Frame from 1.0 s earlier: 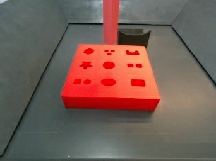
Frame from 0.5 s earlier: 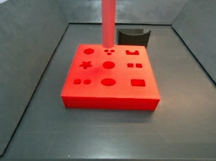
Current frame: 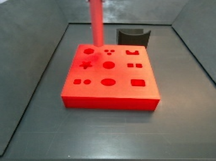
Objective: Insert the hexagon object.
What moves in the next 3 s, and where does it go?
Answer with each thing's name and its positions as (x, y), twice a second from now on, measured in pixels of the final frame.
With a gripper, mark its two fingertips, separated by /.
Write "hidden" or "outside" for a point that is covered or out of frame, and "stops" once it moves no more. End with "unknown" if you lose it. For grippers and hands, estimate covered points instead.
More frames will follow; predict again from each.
red hexagonal peg: (97, 16) (91, 21) (86, 25) (87, 29) (86, 33) (86, 37) (85, 39)
robot gripper: (88, 1)/(103, 2) (82, 7)/(97, 7) (78, 12)/(91, 13) (79, 16)/(92, 17) (78, 21)/(91, 22) (78, 25)/(91, 26) (78, 28)/(90, 29)

